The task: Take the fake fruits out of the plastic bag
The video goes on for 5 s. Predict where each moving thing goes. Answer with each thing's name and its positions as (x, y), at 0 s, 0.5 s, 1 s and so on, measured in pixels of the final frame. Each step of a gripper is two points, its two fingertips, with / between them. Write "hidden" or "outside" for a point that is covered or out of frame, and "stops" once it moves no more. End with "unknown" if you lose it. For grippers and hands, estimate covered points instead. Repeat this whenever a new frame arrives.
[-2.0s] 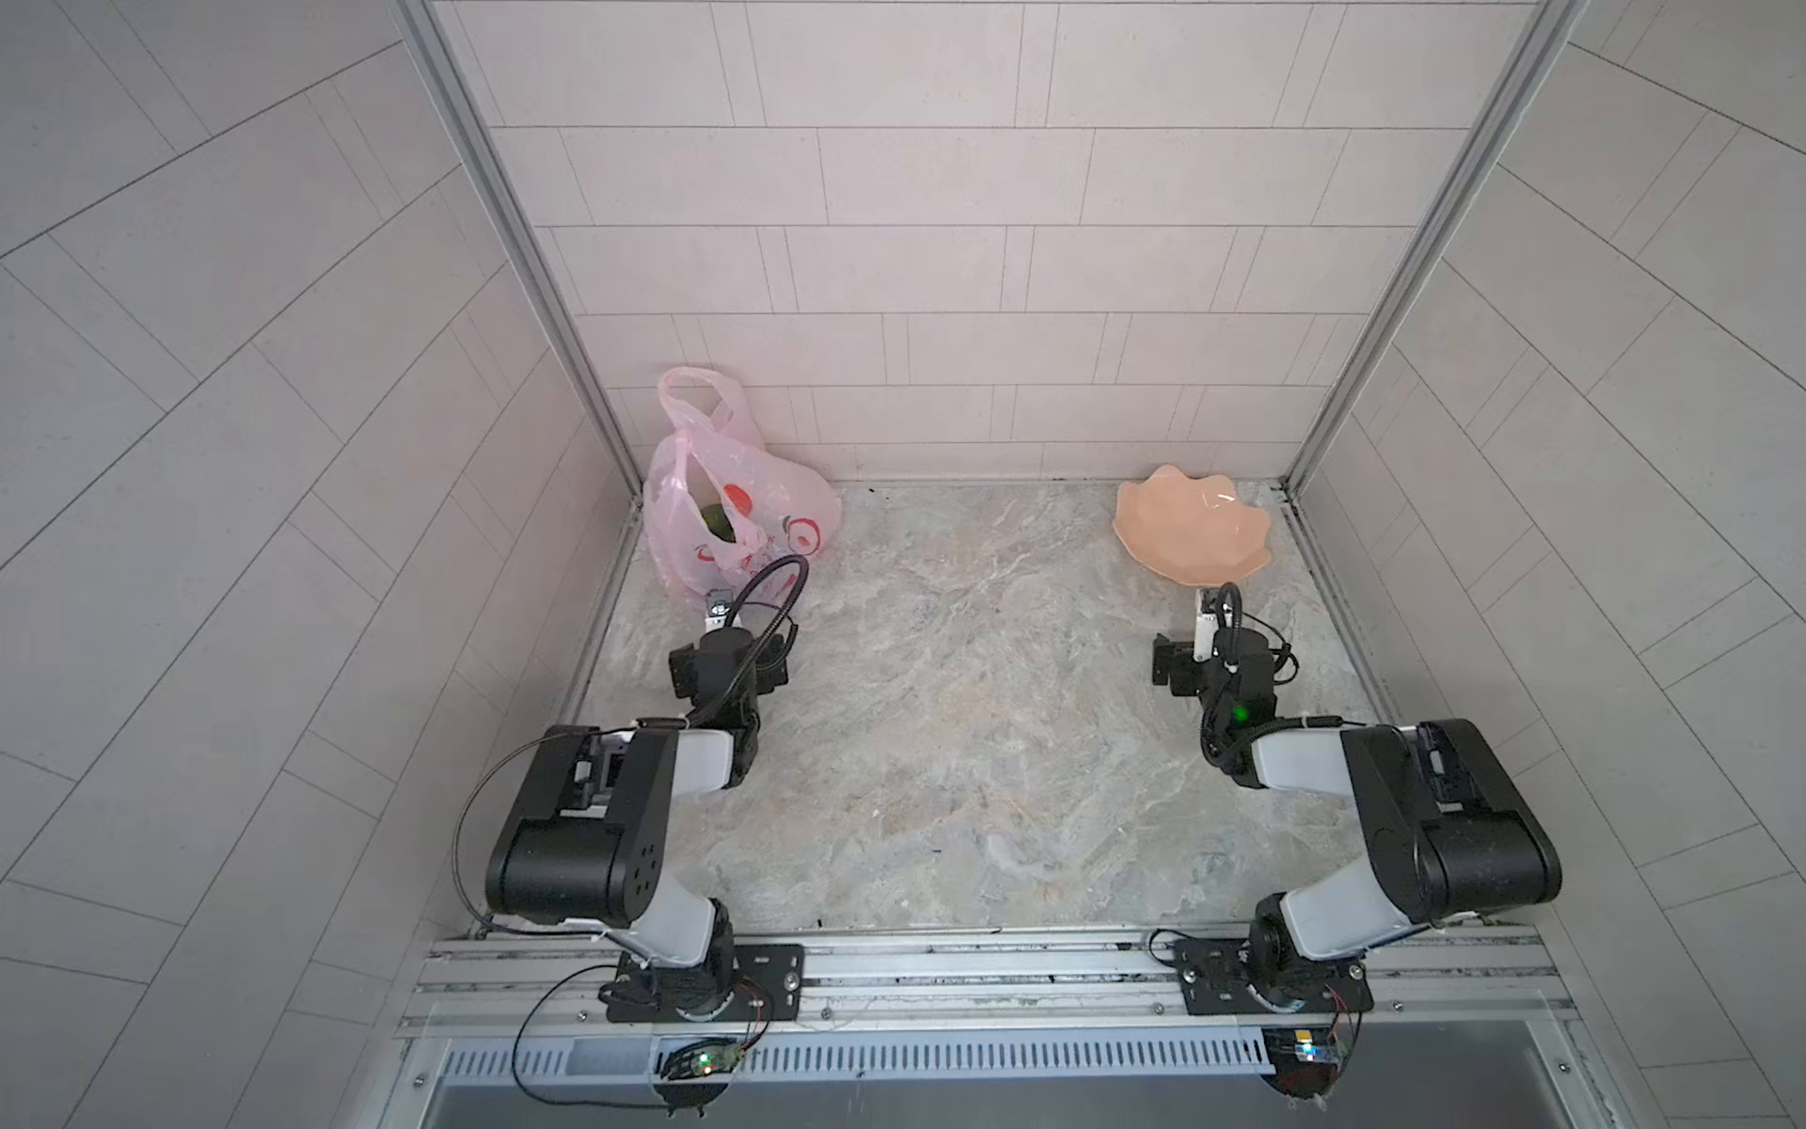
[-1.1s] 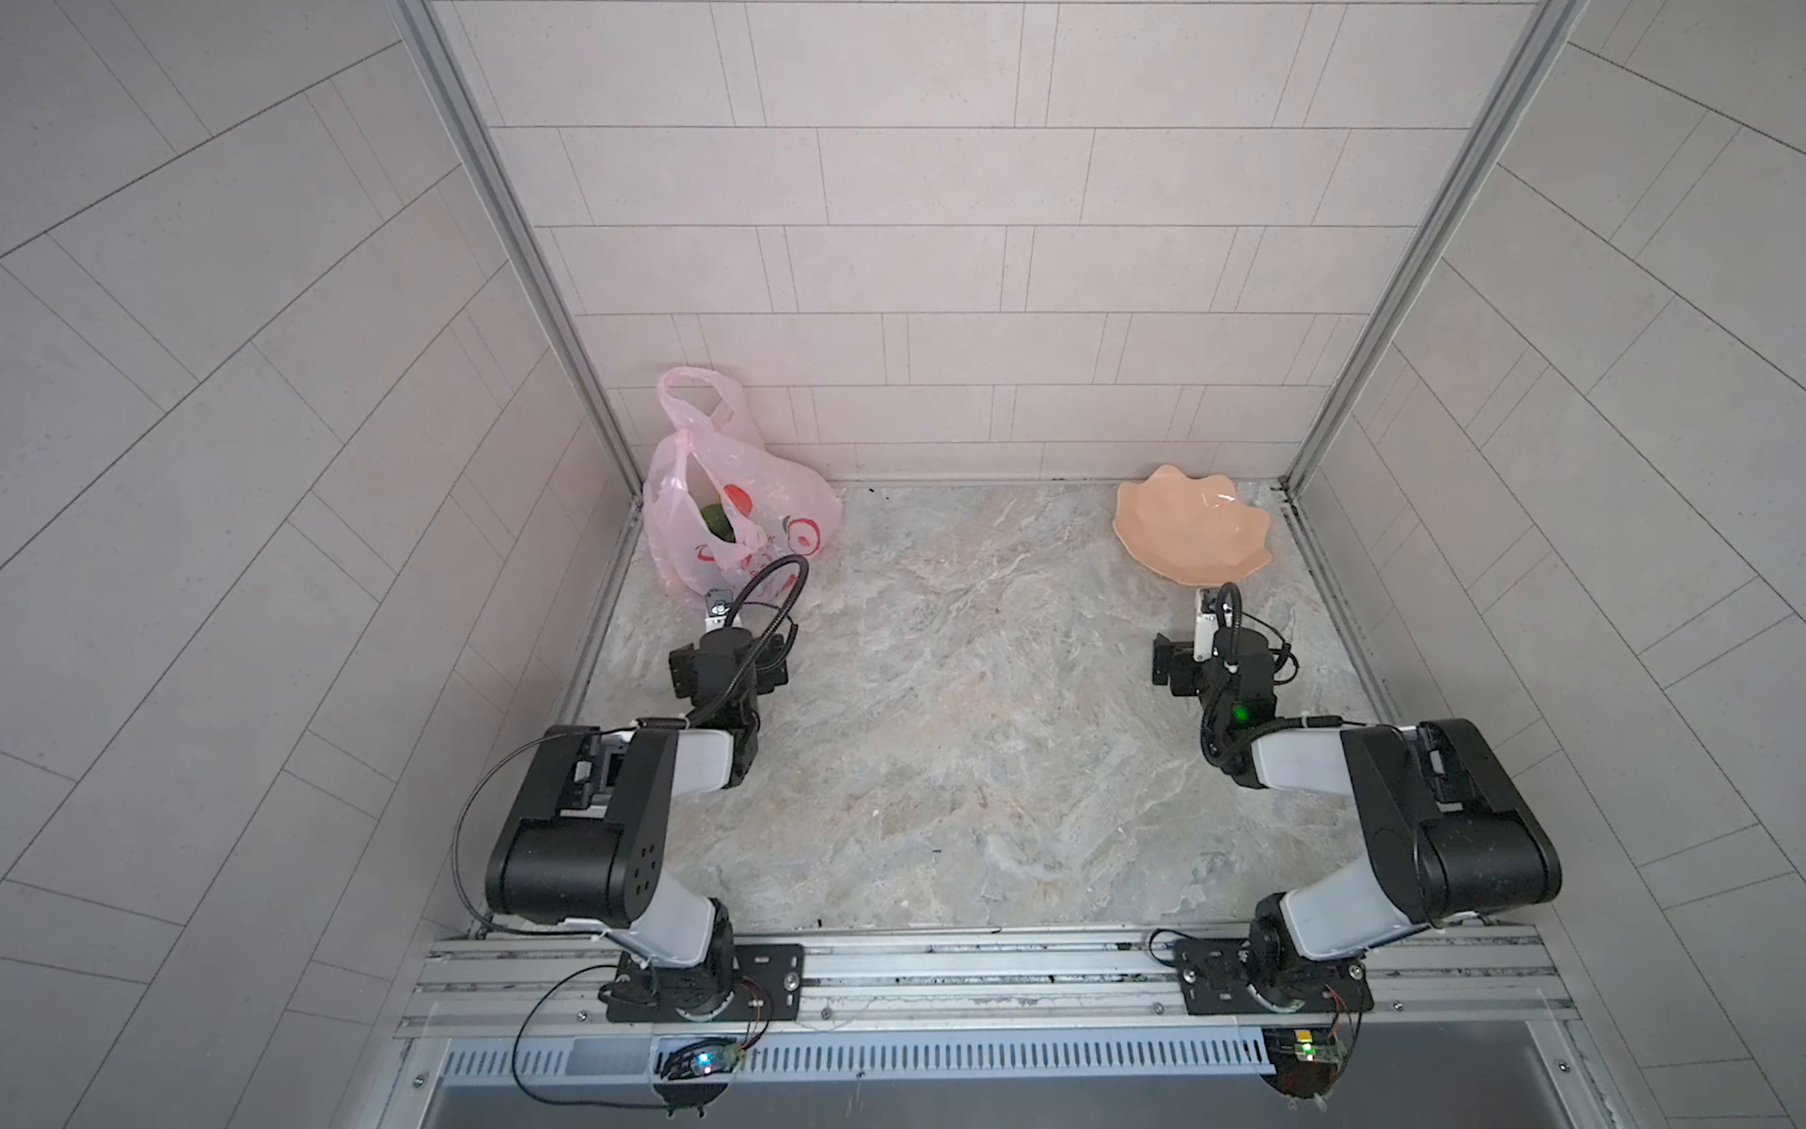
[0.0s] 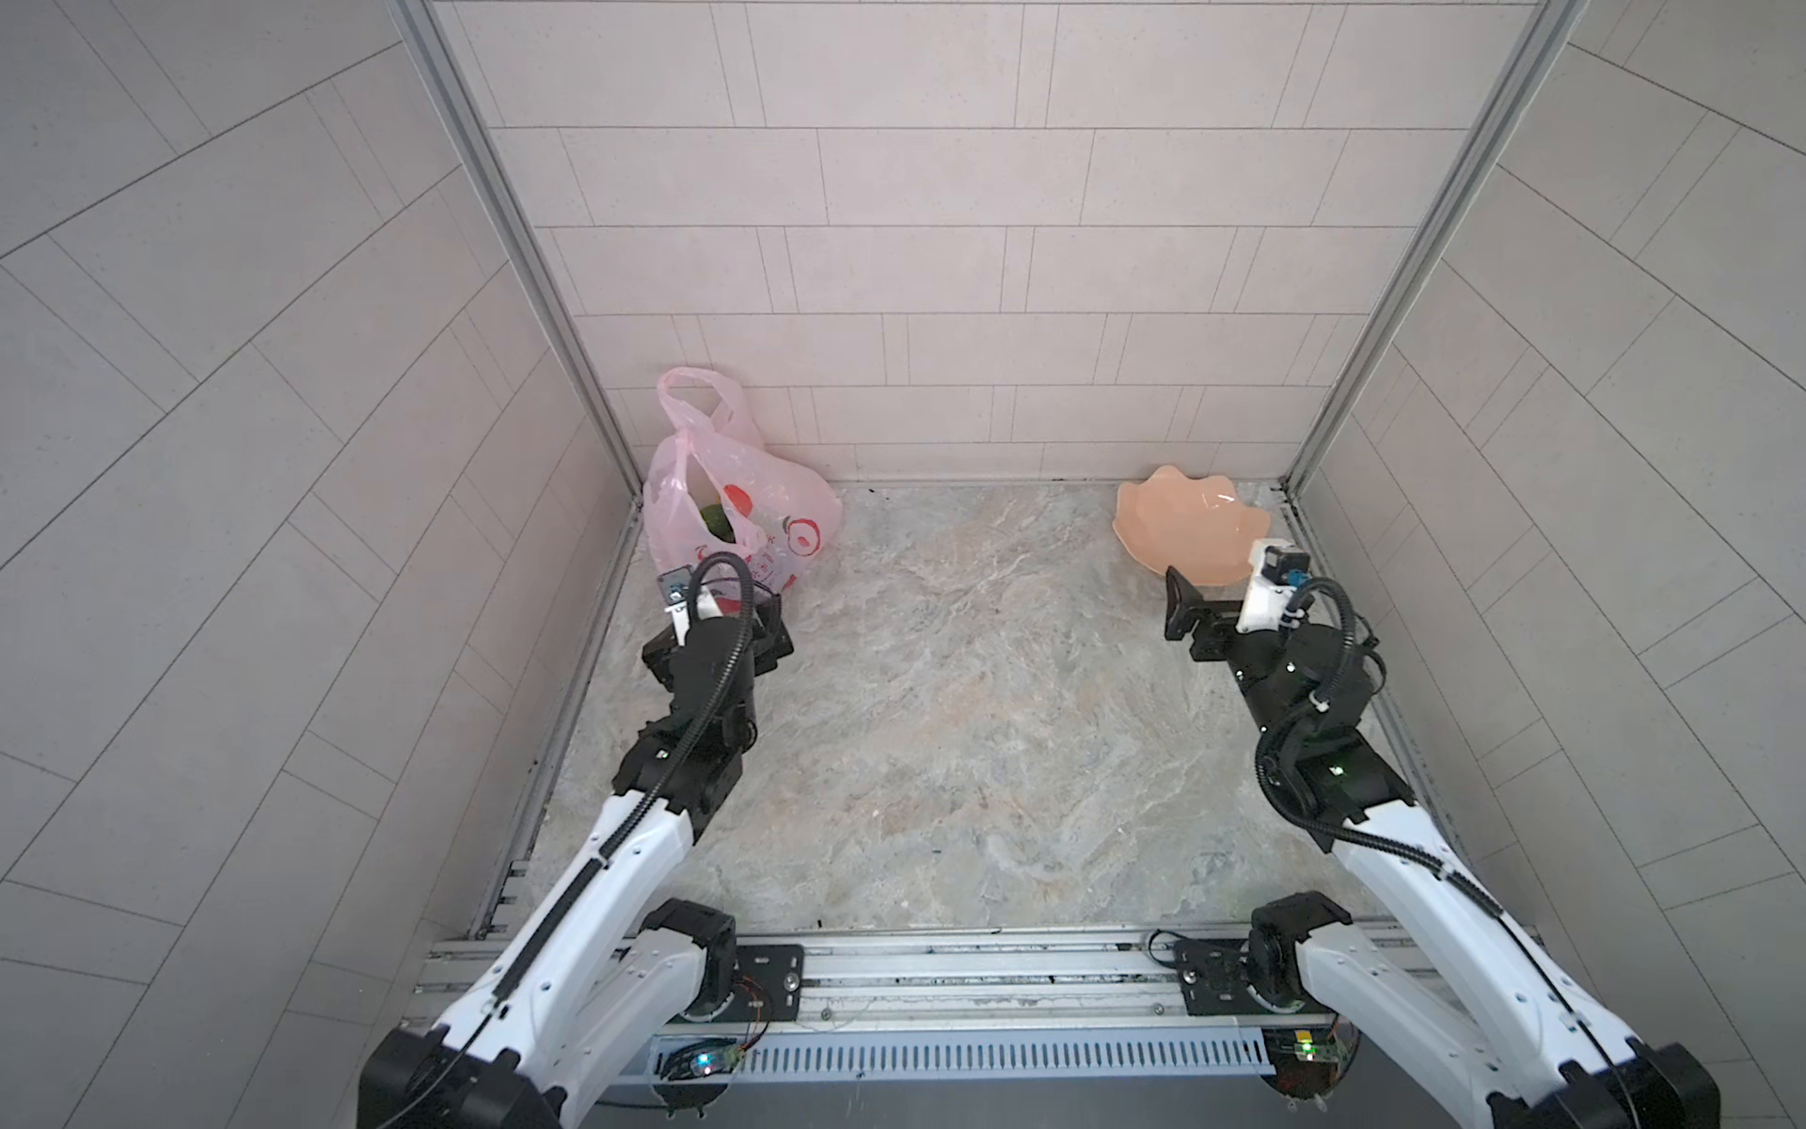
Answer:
pink plastic bag: (734, 502) (734, 502) (744, 509) (754, 516) (765, 522) (857, 540) (935, 562) (920, 604) (929, 612) (974, 632) (1000, 677)
small fake orange: hidden hidden hidden hidden hidden hidden hidden (880, 646) (894, 641) (954, 657) (996, 677)
yellow fake lemon: hidden hidden hidden hidden hidden hidden (890, 578) (899, 595) (910, 603) (979, 624) hidden
bumpy green fake fruit: (717, 522) (717, 522) hidden hidden hidden hidden (915, 615) (918, 635) (934, 630) (1003, 653) (1036, 687)
dark fake grapes: hidden hidden hidden hidden hidden hidden (908, 656) (880, 685) hidden hidden (971, 708)
left gripper: (660, 627)/(770, 596) (635, 607)/(736, 567) (675, 560)/(758, 536) (716, 513)/(780, 505) (756, 466)/(801, 474) (829, 576)/(859, 583) (884, 675)/(901, 681) (827, 701)/(842, 707) (825, 642)/(837, 651) (840, 616)/(851, 627) (854, 678)/(863, 689)
right gripper: (1171, 570)/(1256, 576) (1205, 632)/(1278, 655) (1192, 641)/(1262, 662) (1179, 649)/(1246, 670) (1165, 658)/(1230, 677) (1117, 643)/(1185, 646) (1068, 623)/(1133, 614) (1015, 575)/(1041, 585) (1031, 541)/(1040, 558) (1098, 598)/(1105, 615) (1134, 707)/(1140, 722)

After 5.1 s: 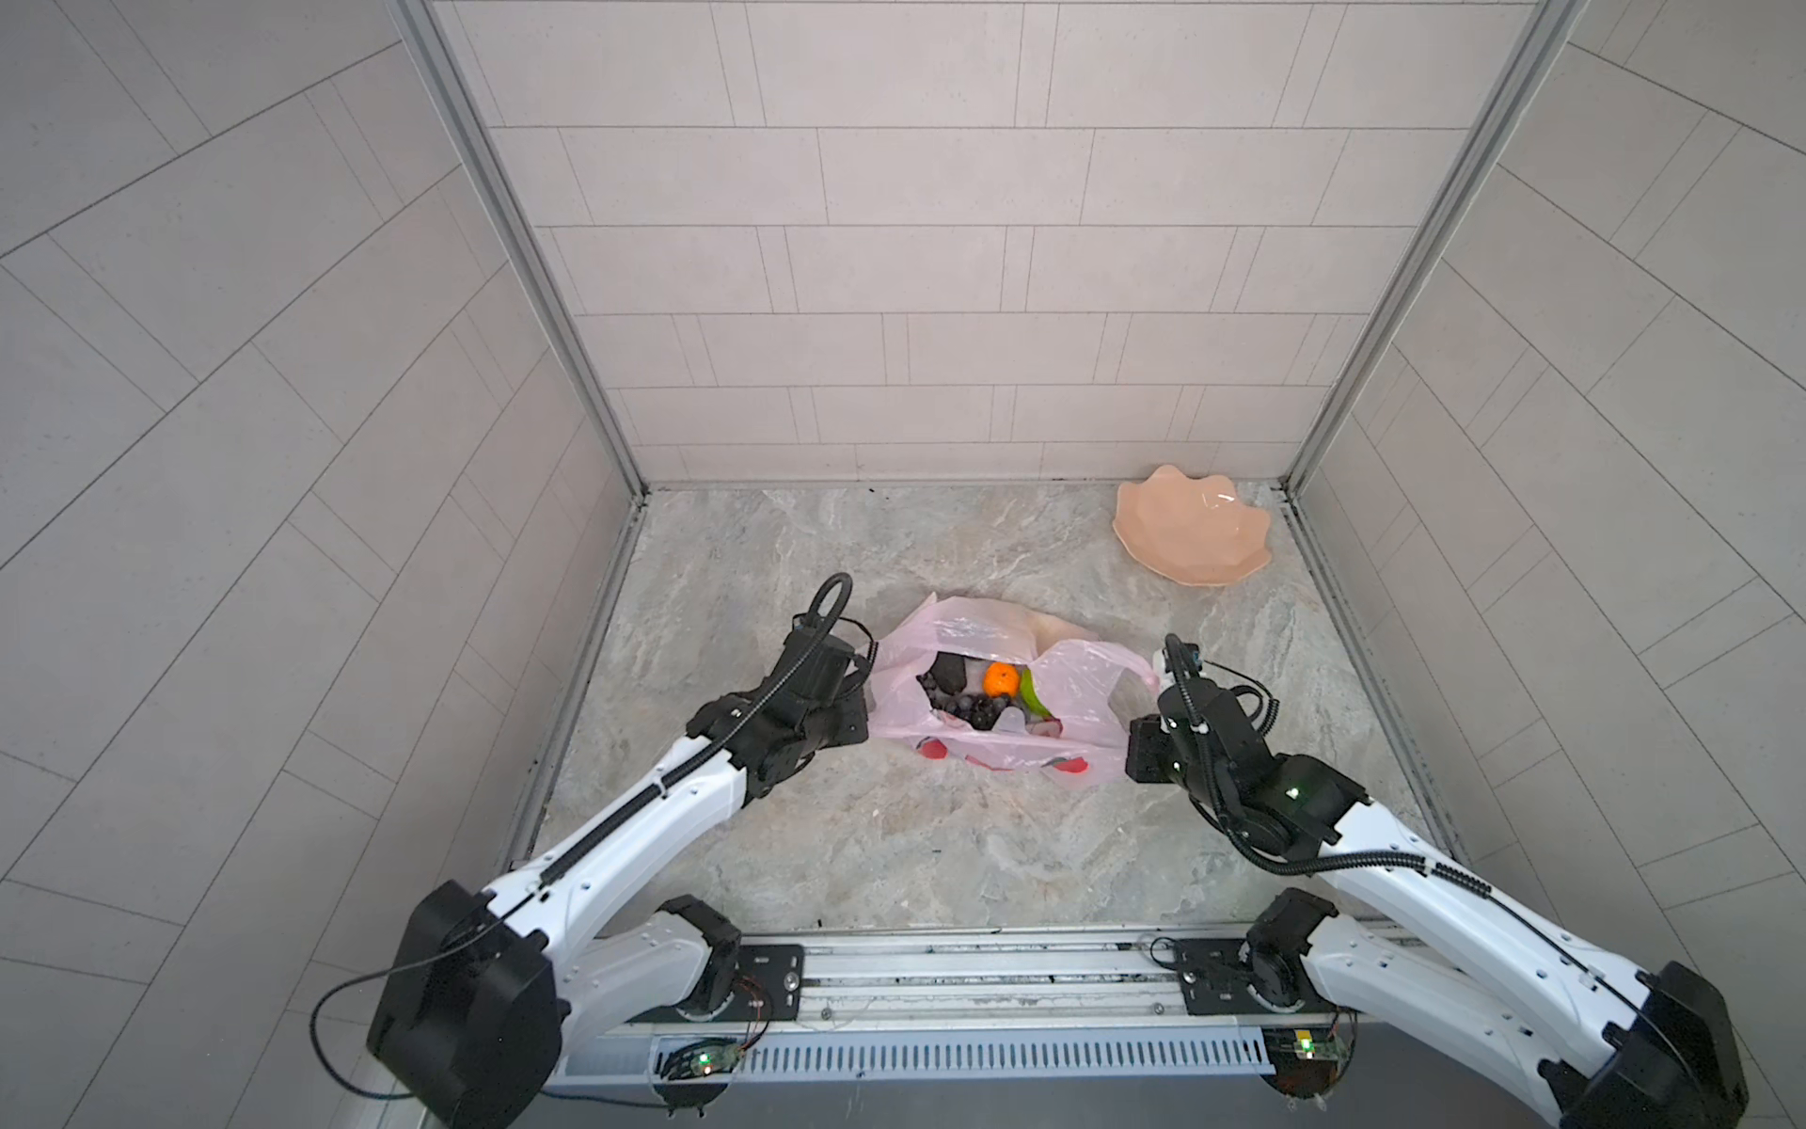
pink plastic bag: (1002, 686) (993, 683) (993, 683) (985, 683) (981, 684) (983, 687) (958, 692) stops
left gripper: (858, 694)/(866, 706) (855, 683)/(861, 700) (920, 644)/(957, 669) (983, 647)/(1008, 669) (1015, 653)/(1032, 672) (921, 671)/(936, 688) (844, 682)/(853, 697) (882, 689)/(891, 708) (889, 689)/(897, 708) (886, 690)/(894, 709) (872, 695)/(878, 713)
right gripper: (1137, 728)/(1143, 742) (1120, 711)/(1126, 728) (1109, 706)/(1115, 723) (1111, 701)/(1116, 716) (1116, 695)/(1121, 710) (1127, 689)/(1132, 706) (1103, 686)/(1107, 704) (1099, 666)/(1109, 691) (1101, 677)/(1117, 702) (989, 724)/(1012, 707) (980, 677)/(995, 686)

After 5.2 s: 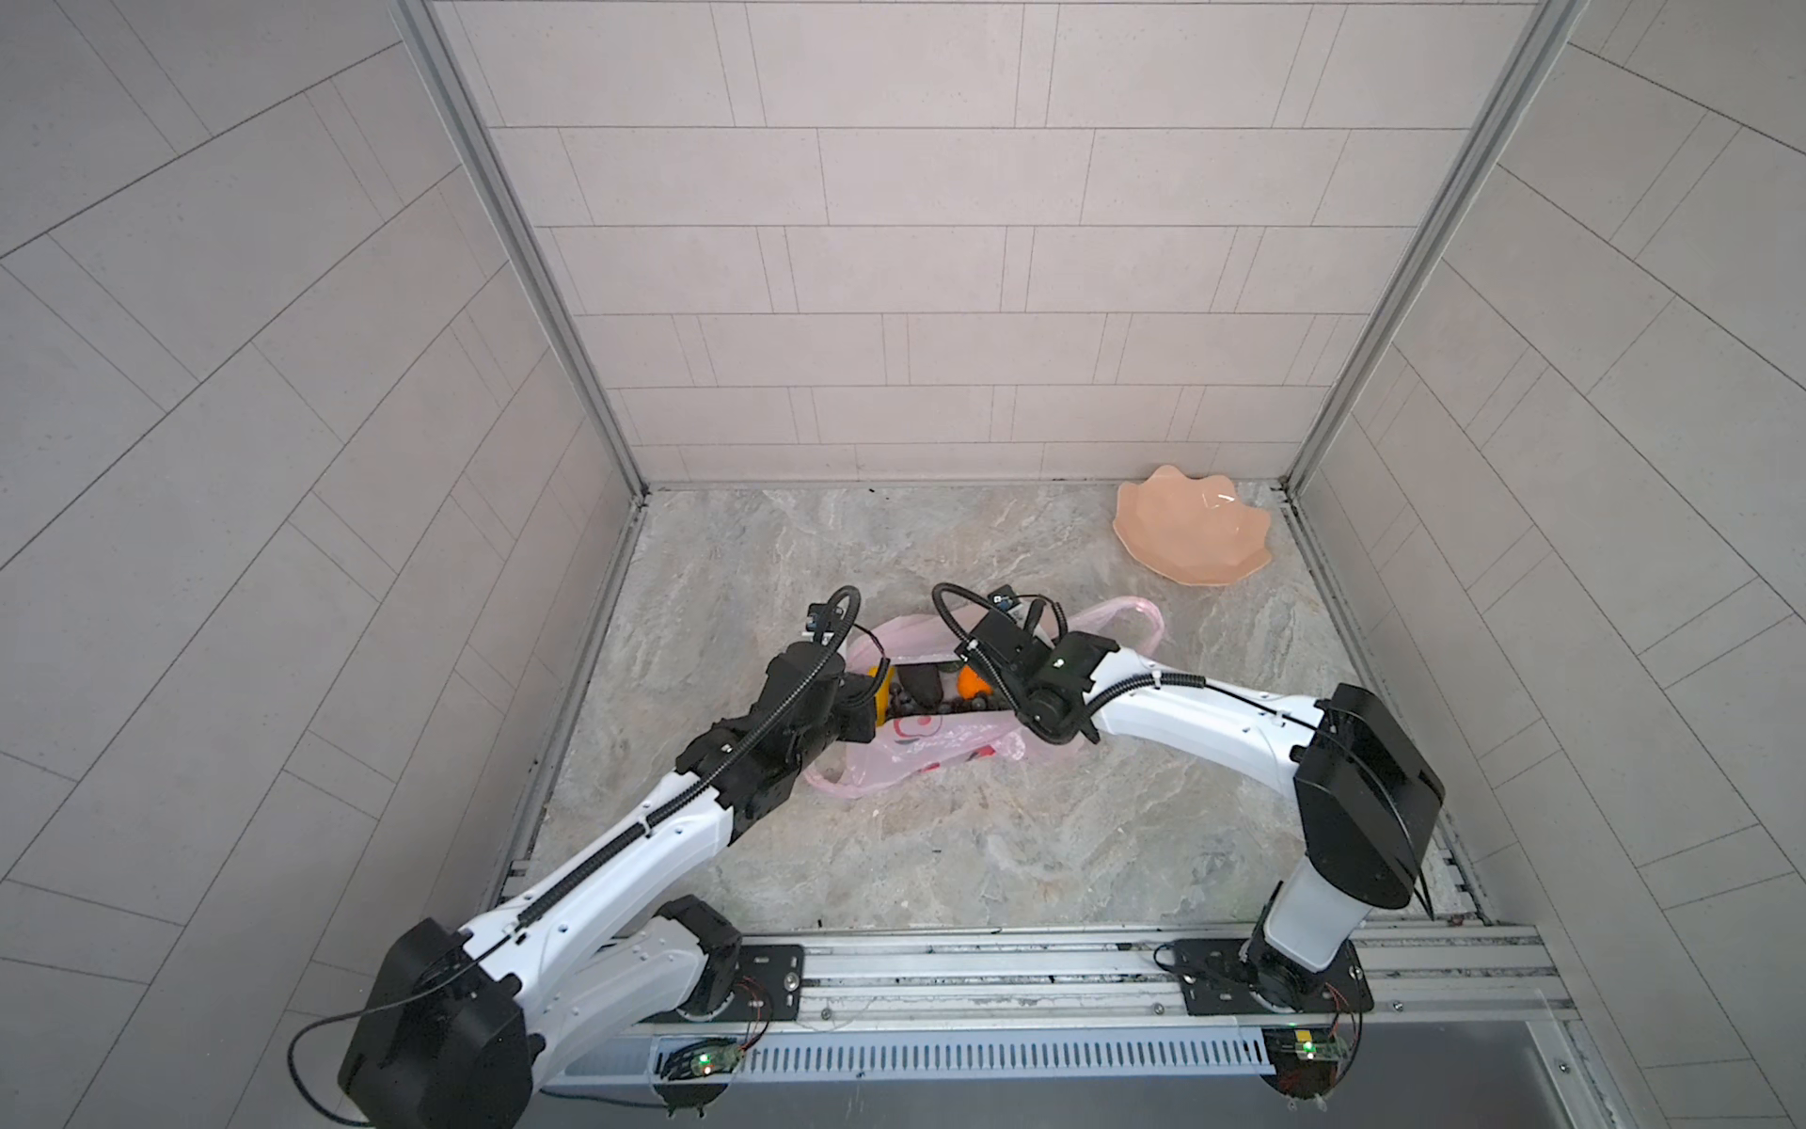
pink plastic bag: (965, 694) (961, 684) (964, 680) (948, 670) (932, 657) (938, 667) (939, 694) (939, 680) (938, 666) (944, 652) (952, 642)
small fake orange: (974, 680) (972, 686) hidden hidden hidden (934, 671) (934, 675) hidden hidden hidden (935, 673)
yellow fake lemon: hidden (993, 660) (998, 660) (976, 653) (952, 642) (955, 641) (956, 651) (955, 645) stops
bumpy green fake fruit: hidden (1005, 703) hidden hidden hidden hidden (979, 683) hidden hidden hidden (968, 668)
dark fake grapes: (945, 706) hidden hidden hidden hidden hidden (903, 697) hidden hidden hidden (915, 700)
left gripper: (866, 697)/(872, 714) (886, 635)/(894, 650) (862, 649)/(869, 661) (817, 653)/(824, 666) (804, 642)/(812, 657) (830, 669)/(835, 684) (845, 695)/(851, 711) (836, 713)/(844, 727) (827, 731)/(837, 742) (841, 738)/(853, 747) (878, 730)/(889, 741)
right gripper: (976, 658)/(988, 677) (1009, 684)/(1020, 704) (1054, 659)/(1062, 672) (1060, 622)/(1065, 631) (1041, 606)/(1046, 615) (1032, 626)/(1039, 635) (1025, 667)/(1033, 678) (1028, 630)/(1035, 640) (1031, 593)/(1037, 602) (1028, 568)/(1035, 577) (1017, 584)/(1027, 599)

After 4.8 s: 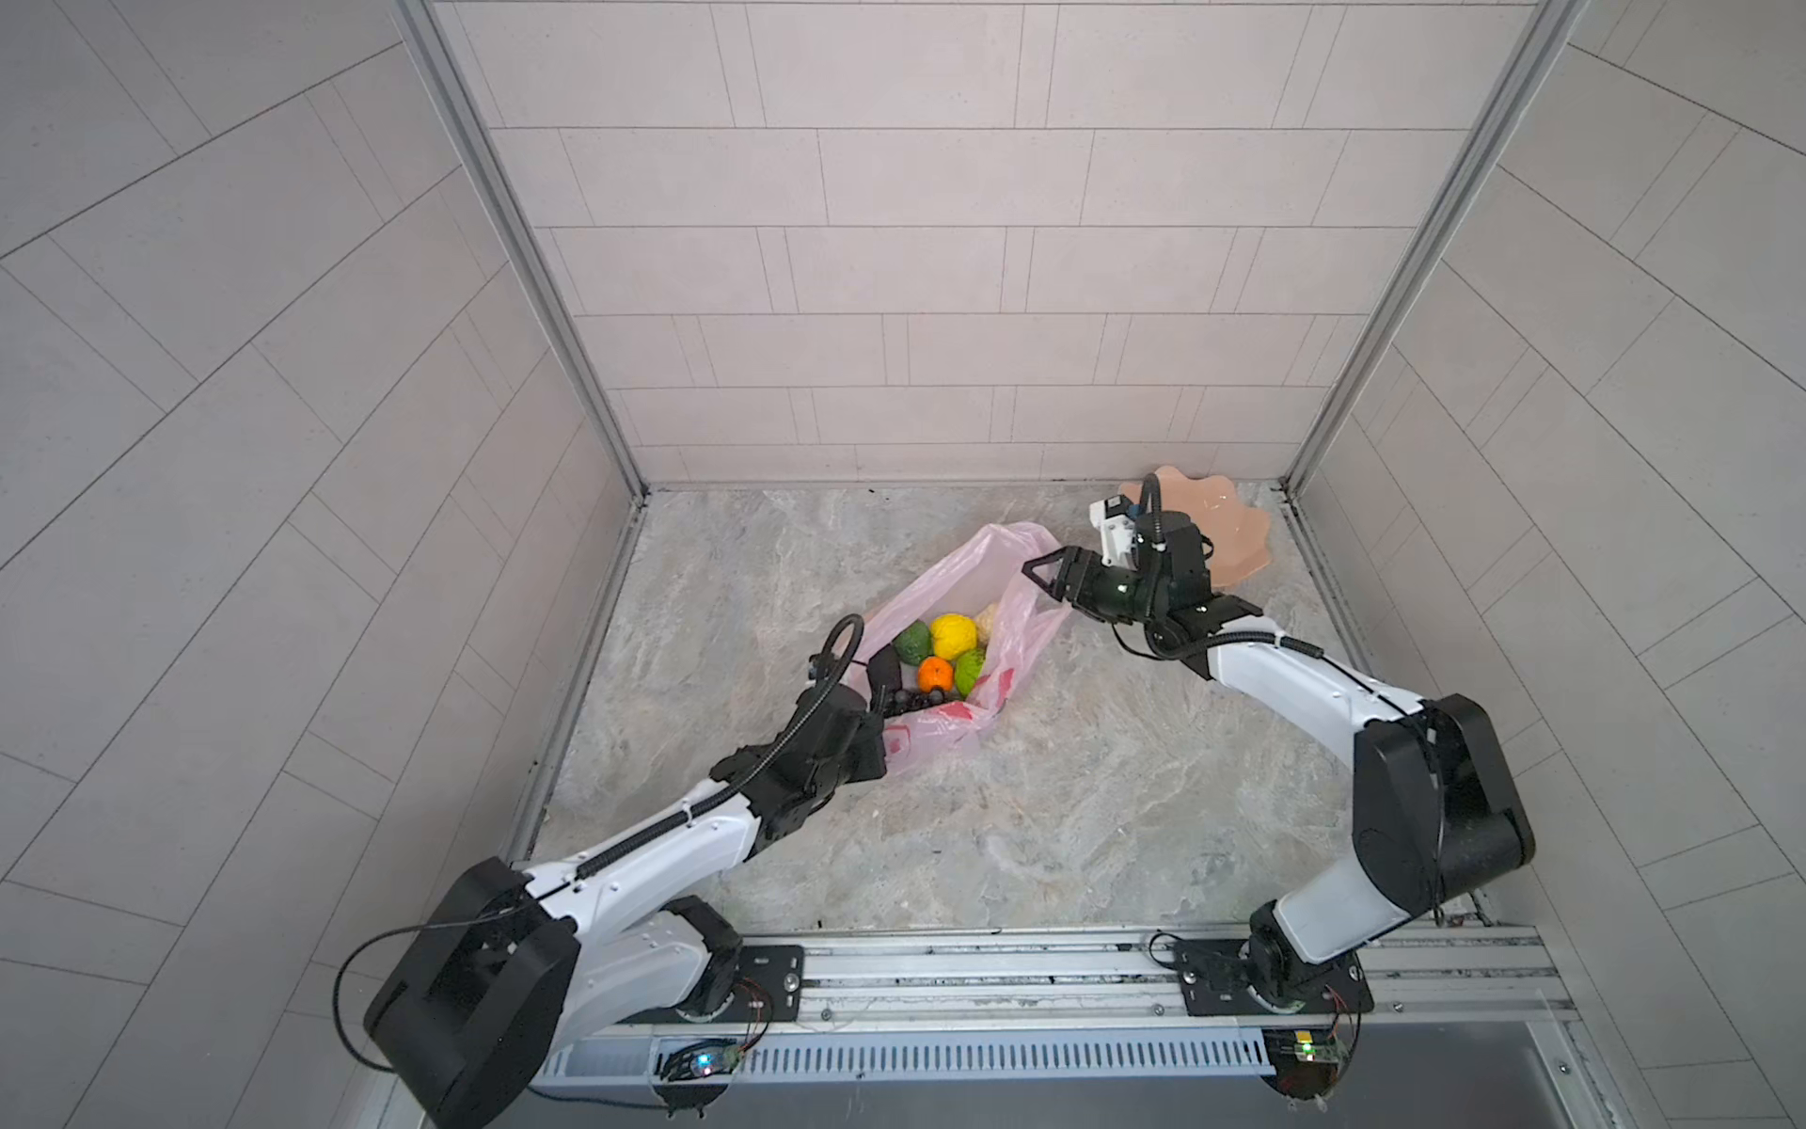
pink plastic bag: (954, 644) (948, 641) (943, 641) (976, 666) (969, 665) (961, 664) (938, 663) (911, 647) stops
small fake orange: (934, 675) (937, 672) (940, 672) (954, 660) (953, 660) (951, 660) (936, 658) (897, 651) stops
yellow fake lemon: (954, 635) (954, 632) (954, 629) (971, 632) (971, 631) (971, 630) (947, 630) (903, 611) stops
bumpy green fake fruit: (968, 669) (968, 666) (971, 663) (996, 658) (996, 659) (996, 660) (977, 653) (937, 636) stops
dark fake grapes: (911, 700) (920, 700) (923, 697) (937, 692) (933, 690) (929, 689) (913, 685) (881, 683) stops
left gripper: (872, 731)/(883, 742) (886, 728)/(897, 739) (892, 723)/(903, 734) (886, 725)/(897, 737) (880, 680)/(888, 696) (873, 636)/(879, 655) (831, 651)/(839, 668) (827, 678)/(836, 692) (824, 688)/(833, 702) stops
right gripper: (1021, 564)/(1030, 576) (1010, 612)/(1021, 635) (1010, 624)/(1016, 646) (1084, 683)/(1089, 697) (1077, 686)/(1083, 700) (1071, 688)/(1076, 702) (1048, 680)/(1053, 694) (993, 642)/(999, 657) (966, 662)/(974, 685) (933, 678)/(944, 701) (941, 692)/(953, 714)

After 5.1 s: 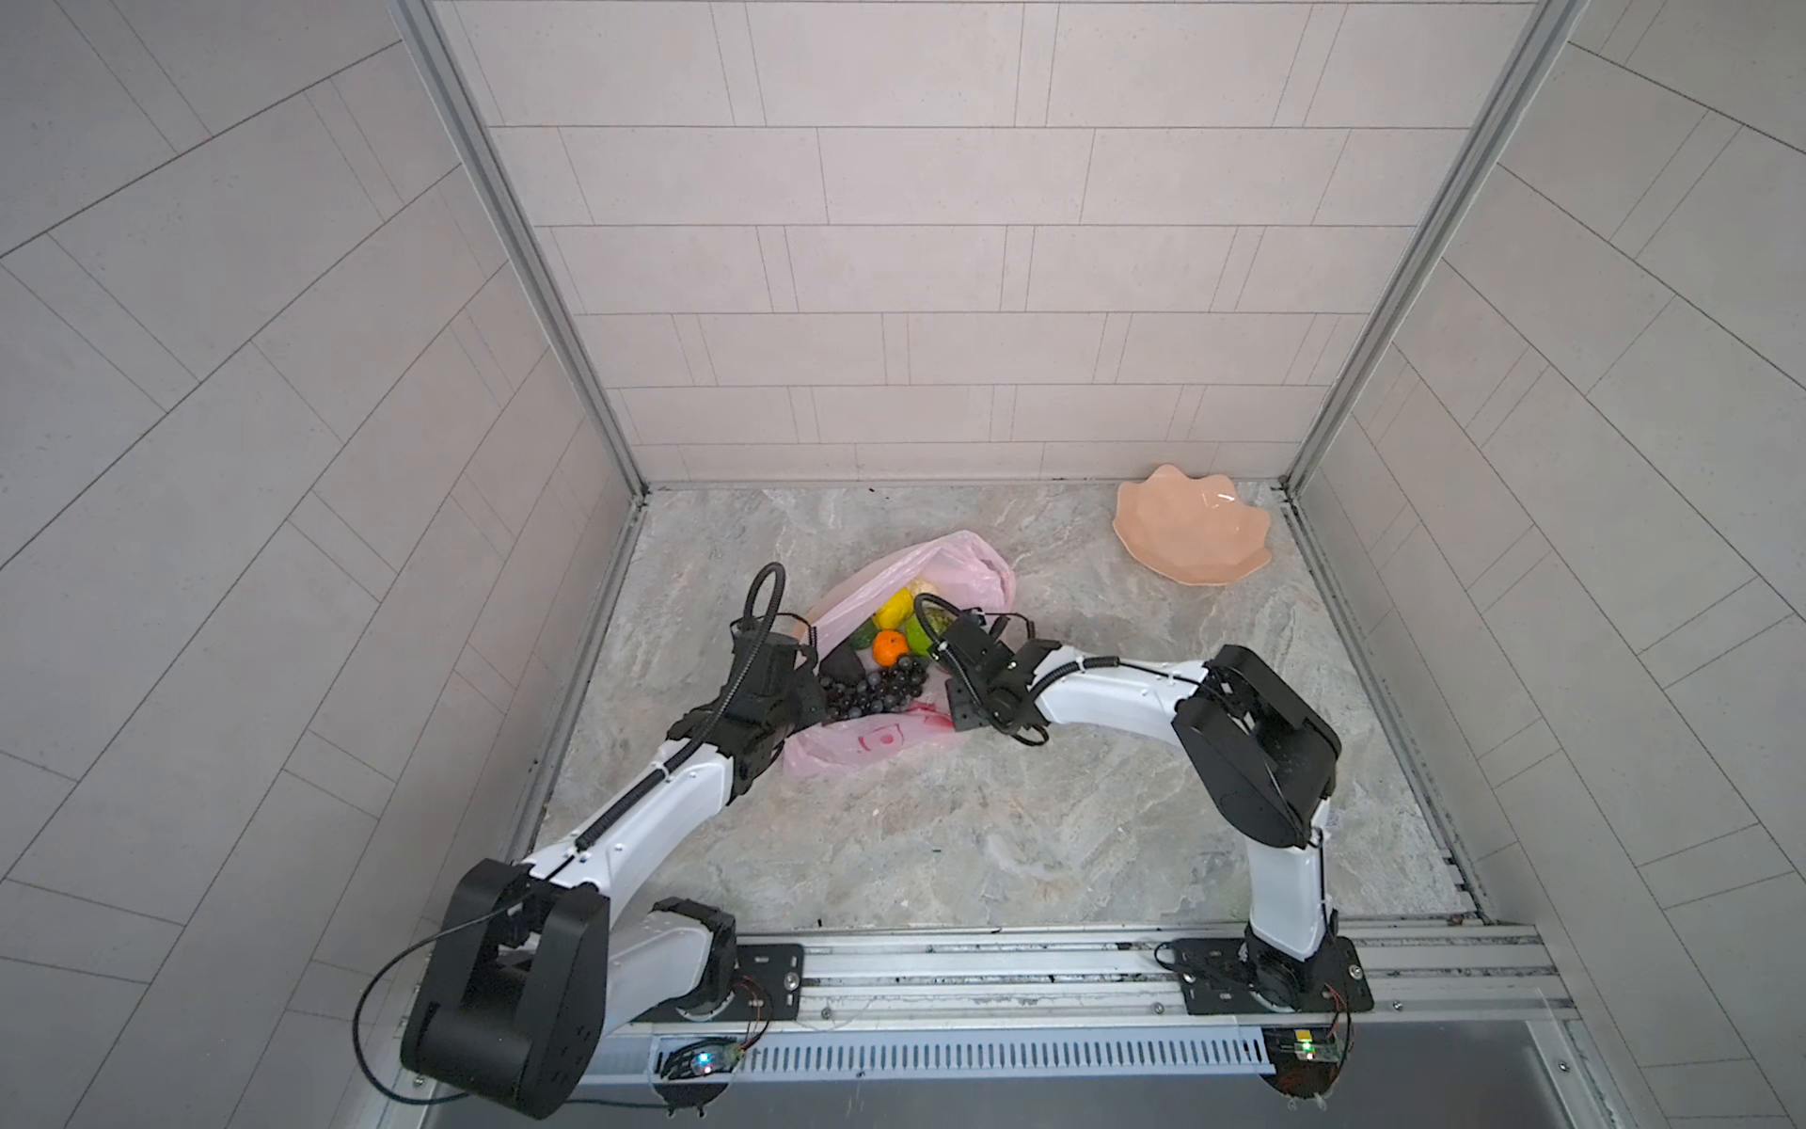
peach scalloped bowl: (1191, 528) (1191, 528) (1191, 528) (1191, 528) (1191, 528) (1191, 528) (1185, 528) (1170, 538) (1151, 567) (1116, 618) (1071, 703)
left gripper: (810, 692)/(818, 706) (773, 700)/(782, 714) (780, 698)/(788, 712) stops
right gripper: (945, 694)/(957, 717) (906, 652)/(917, 677) (1004, 630)/(1021, 639) (1102, 609)/(1124, 600) (1199, 587)/(1228, 562) (1198, 570)/(1228, 549) (1198, 562)/(1222, 550) (1197, 570)/(1210, 564) (1186, 603)/(1198, 594) (1162, 663)/(1176, 652) (1130, 733)/(1144, 724)

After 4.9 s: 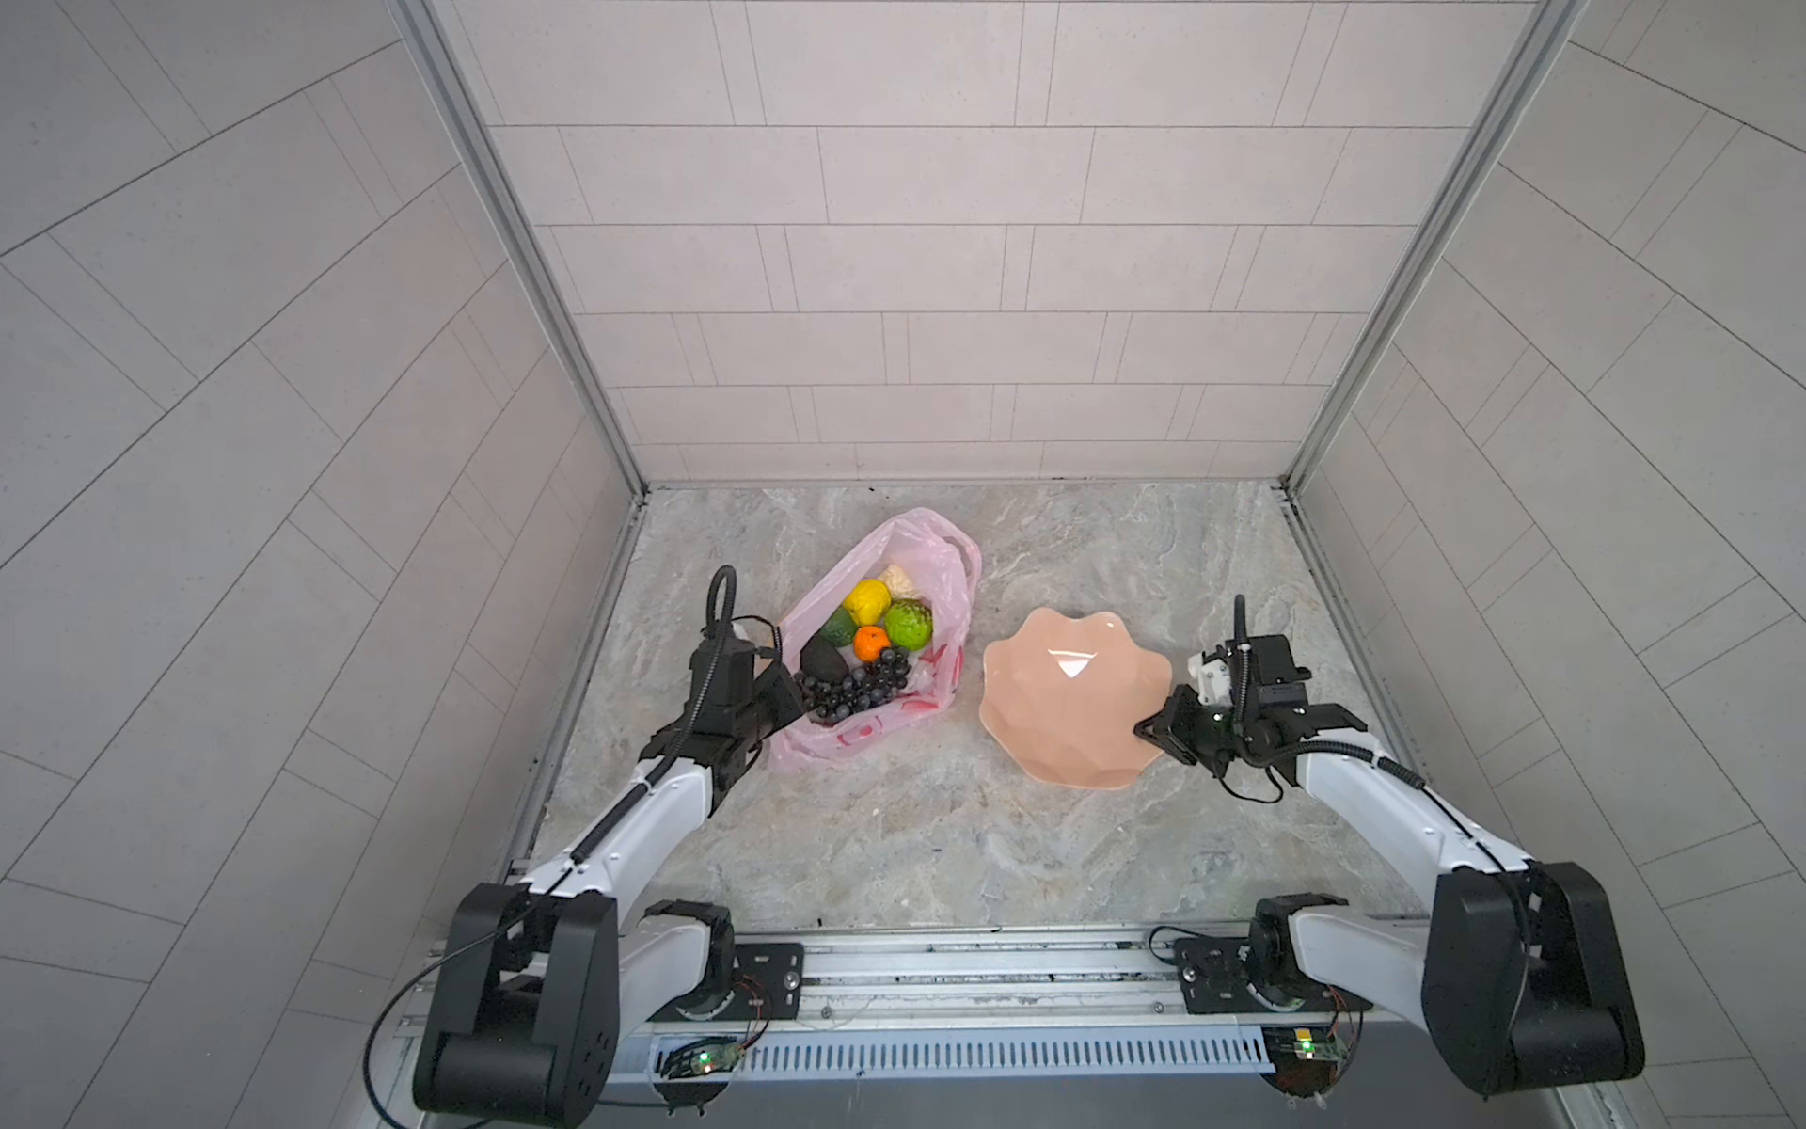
peach scalloped bowl: (1075, 697) (1053, 728) (1030, 759) (1021, 756) (1013, 753) stops
right gripper: (1134, 728)/(1148, 720) (1113, 752)/(1127, 742) (1092, 776)/(1106, 765) (1083, 759)/(1100, 743) (1075, 741)/(1093, 721) (1047, 707)/(1066, 691) (990, 647)/(1009, 648) (934, 588)/(951, 604) (930, 580)/(947, 603) (940, 584)/(957, 612) (903, 590)/(920, 621)

